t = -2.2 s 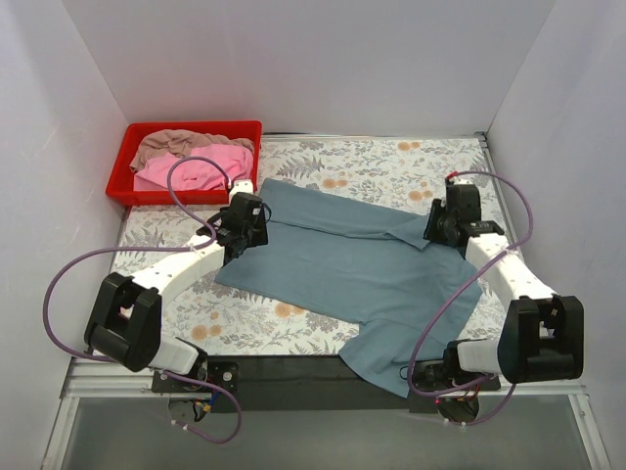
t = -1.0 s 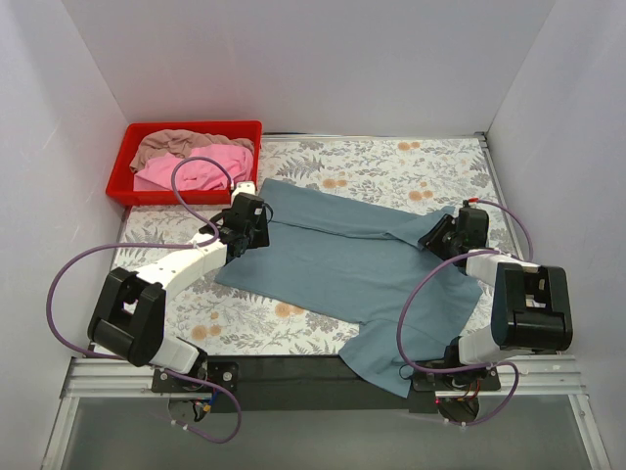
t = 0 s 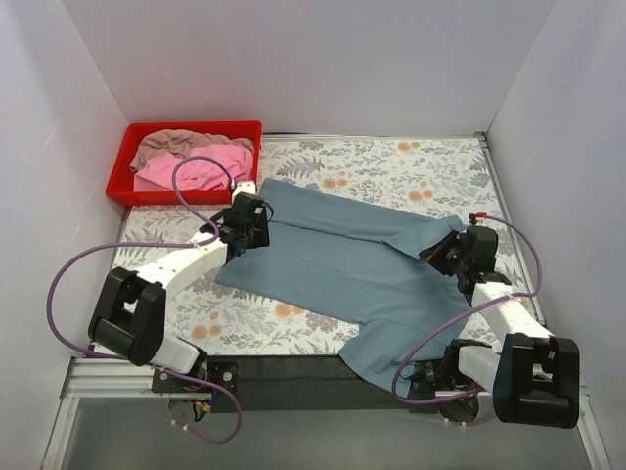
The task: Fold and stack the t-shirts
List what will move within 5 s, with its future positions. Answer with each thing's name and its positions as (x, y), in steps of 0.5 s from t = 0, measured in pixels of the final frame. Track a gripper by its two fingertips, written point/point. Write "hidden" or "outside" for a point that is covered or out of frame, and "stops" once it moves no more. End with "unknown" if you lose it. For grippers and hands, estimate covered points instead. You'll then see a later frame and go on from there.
robot's right gripper: (421, 252)/(421, 252) (400, 274)/(405, 277) (447, 241)/(463, 250) (448, 239)/(466, 250) (439, 245)/(449, 250) (441, 252)/(441, 252) (440, 269)/(440, 270) (430, 268)/(439, 274) (398, 276)/(409, 276) (396, 274)/(405, 273) (401, 273)/(401, 273)

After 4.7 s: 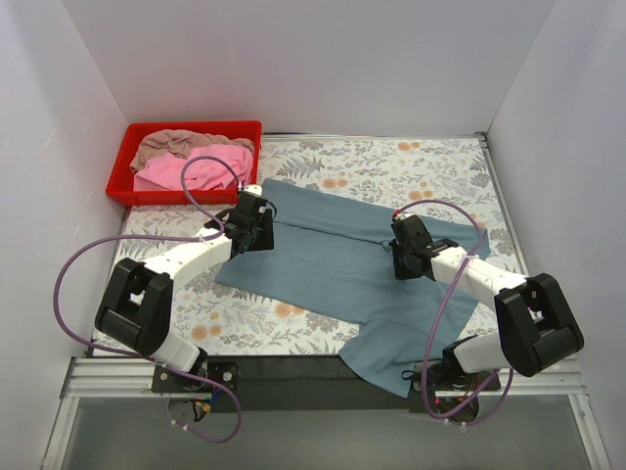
blue-grey t-shirt: (365, 274) (365, 274) (365, 274) (365, 274) (365, 274) (365, 273) (367, 263) (368, 257) stops
robot's left gripper: (250, 243)/(269, 242) (250, 243)/(269, 242) (250, 243)/(269, 242) (265, 247)/(284, 246) (288, 211)/(306, 208) (288, 207)/(305, 204) (286, 189)/(302, 186) (304, 195)/(323, 193) (360, 232)/(375, 234) (373, 242)/(384, 243) (385, 248)/(389, 249)
robot's right gripper: (400, 273)/(402, 273) (396, 274)/(396, 274) (378, 262)/(378, 262) (378, 251)/(395, 251) (430, 246)/(448, 255) (446, 248)/(461, 259) (447, 222)/(462, 232) (443, 219)/(459, 227) (423, 248)/(437, 255) (420, 250)/(433, 257) (419, 254)/(432, 261)

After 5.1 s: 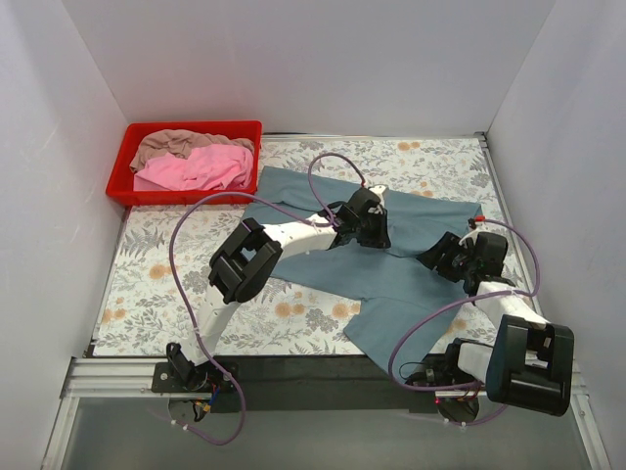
robot's left gripper: (388, 245)/(391, 245) (392, 231)/(395, 232) (384, 233)/(387, 233) (386, 233)/(389, 233) (387, 234)/(390, 233) (387, 234)/(390, 234) (389, 233)/(392, 233) (389, 233)/(393, 233) (387, 239)/(390, 238) (382, 248)/(385, 248) (373, 253)/(377, 252)
robot's right gripper: (419, 256)/(432, 263) (426, 232)/(439, 240) (426, 230)/(440, 237) (433, 234)/(442, 238) (438, 247)/(445, 251) (437, 242)/(445, 246) (438, 239)/(443, 242) (441, 243)/(441, 243) (443, 244)/(443, 244) (434, 258)/(434, 258) (436, 265)/(436, 265)

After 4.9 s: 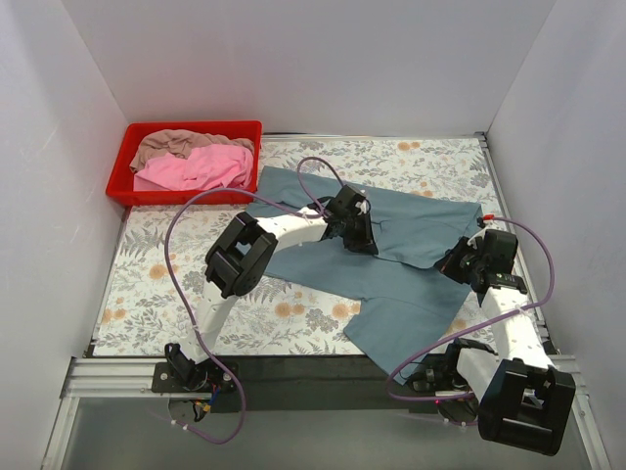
blue-grey t-shirt: (368, 257) (368, 257) (368, 257) (368, 257) (368, 257) (368, 257) (379, 244) stops
robot's left gripper: (375, 253)/(378, 252) (375, 250)/(378, 249) (371, 252)/(376, 251) (344, 247)/(355, 246) (273, 263)/(285, 261) (274, 280)/(286, 278) (295, 302)/(308, 299) (279, 267)/(292, 263) (262, 262)/(274, 259) (258, 278)/(269, 275) (241, 286)/(255, 280)
robot's right gripper: (436, 264)/(436, 264) (439, 272)/(439, 272) (436, 281)/(436, 281) (431, 273)/(442, 280) (439, 233)/(451, 241) (438, 219)/(449, 227) (442, 194)/(454, 199) (425, 189)/(438, 194) (404, 254)/(418, 257) (411, 267)/(426, 269) (420, 261)/(436, 263)

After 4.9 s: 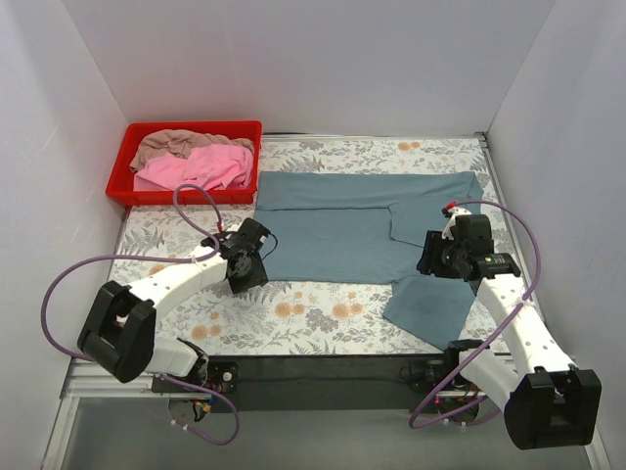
blue-grey t-shirt: (379, 241) (379, 241) (379, 241) (379, 241) (379, 241) (379, 241) (378, 242) (378, 243) (379, 238) (377, 224) (377, 219)
robot's left gripper: (246, 289)/(260, 284) (236, 277)/(250, 271) (240, 280)/(253, 275) (247, 276)/(250, 275) (247, 276)/(250, 275) (247, 276)/(250, 275) (247, 276)/(250, 275) (244, 278)/(247, 277) (245, 251)/(248, 249) (246, 230)/(249, 229) (247, 220)/(250, 219)
robot's right gripper: (418, 266)/(434, 268) (421, 263)/(437, 265) (423, 267)/(440, 270) (452, 266)/(468, 271) (465, 273)/(478, 282) (472, 280)/(472, 280) (473, 282)/(473, 282) (479, 284)/(479, 284) (479, 252)/(479, 252) (476, 219)/(476, 219) (474, 219)/(474, 219)

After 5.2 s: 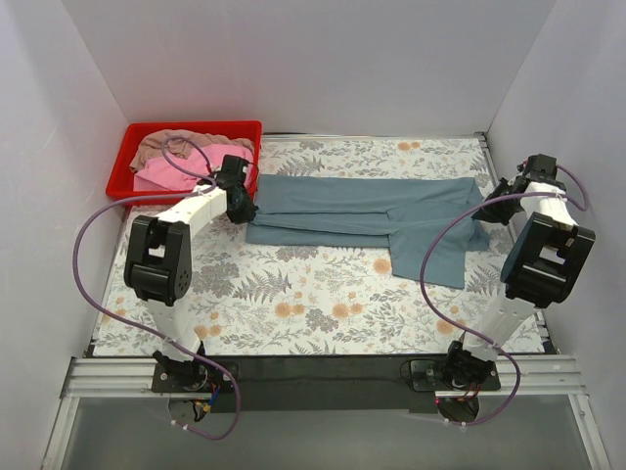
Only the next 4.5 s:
robot's left gripper: (248, 220)/(251, 219) (248, 221)/(254, 217) (241, 222)/(257, 214) (233, 249)/(253, 240) (229, 256)/(249, 249) (227, 256)/(247, 249) (227, 257)/(246, 250) (229, 259)/(248, 252) (248, 235)/(263, 228) (254, 241)/(266, 235)
robot's right gripper: (474, 217)/(474, 217) (474, 215)/(475, 216) (451, 221)/(464, 227) (442, 267)/(456, 274) (449, 276)/(449, 276) (445, 217)/(445, 217) (435, 182)/(435, 182) (434, 171)/(446, 177) (447, 221)/(458, 229) (452, 234)/(462, 243)

